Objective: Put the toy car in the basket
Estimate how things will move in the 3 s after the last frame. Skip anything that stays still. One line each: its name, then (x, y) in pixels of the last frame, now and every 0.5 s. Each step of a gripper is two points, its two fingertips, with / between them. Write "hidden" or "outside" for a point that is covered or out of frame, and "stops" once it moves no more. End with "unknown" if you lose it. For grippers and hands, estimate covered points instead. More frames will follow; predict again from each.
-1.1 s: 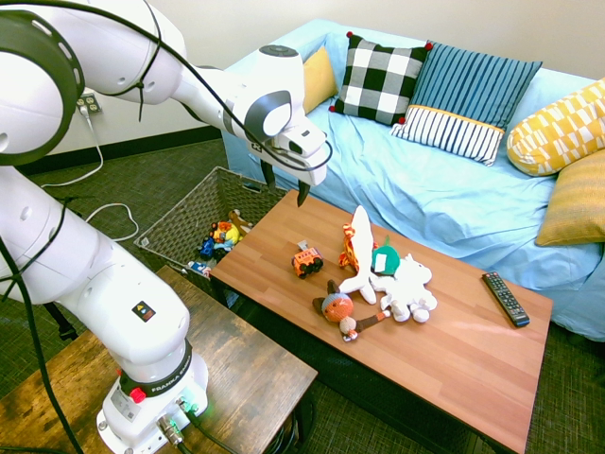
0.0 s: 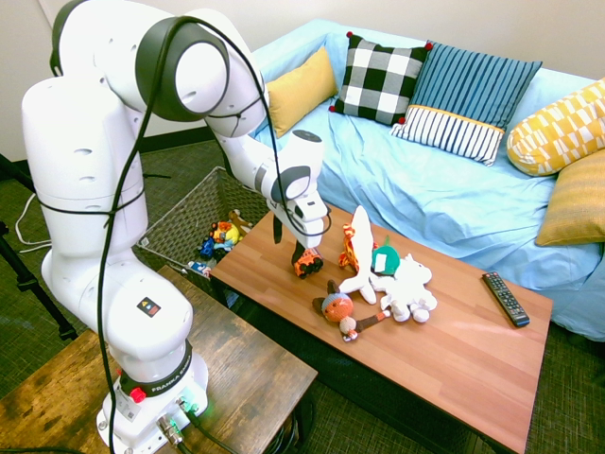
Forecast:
orange toy car: (307, 261) (307, 261) (307, 261) (308, 259) (292, 228) (210, 161) (213, 154)
gripper: (295, 259)/(280, 242) (307, 268)/(294, 250) (311, 270)/(298, 252) (311, 266)/(303, 255) (299, 225)/(289, 216) (214, 163)/(202, 160) (220, 153)/(208, 150)

